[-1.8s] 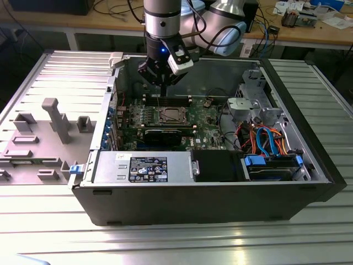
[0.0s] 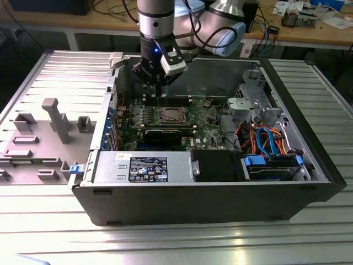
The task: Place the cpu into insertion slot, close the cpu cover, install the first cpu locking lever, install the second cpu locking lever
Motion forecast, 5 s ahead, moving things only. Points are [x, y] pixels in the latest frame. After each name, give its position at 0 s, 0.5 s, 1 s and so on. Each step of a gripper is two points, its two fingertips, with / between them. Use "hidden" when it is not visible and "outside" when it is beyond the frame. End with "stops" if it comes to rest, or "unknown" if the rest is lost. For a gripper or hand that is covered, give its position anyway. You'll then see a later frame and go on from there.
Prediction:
metal cpu locking lever: [158, 98] [158, 98] [158, 98] [158, 98] [158, 98] [161, 99] [164, 100] [168, 101] stops

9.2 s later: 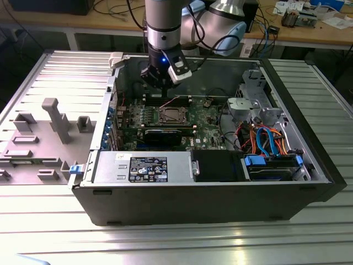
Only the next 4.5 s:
gripper: [164, 97]/[164, 97] [167, 98]/[166, 98] [168, 99]/[168, 99] [169, 99]/[169, 99] [171, 99]/[170, 99] [172, 100]/[172, 100] [175, 101]/[175, 101] [177, 103]/[177, 103] stops

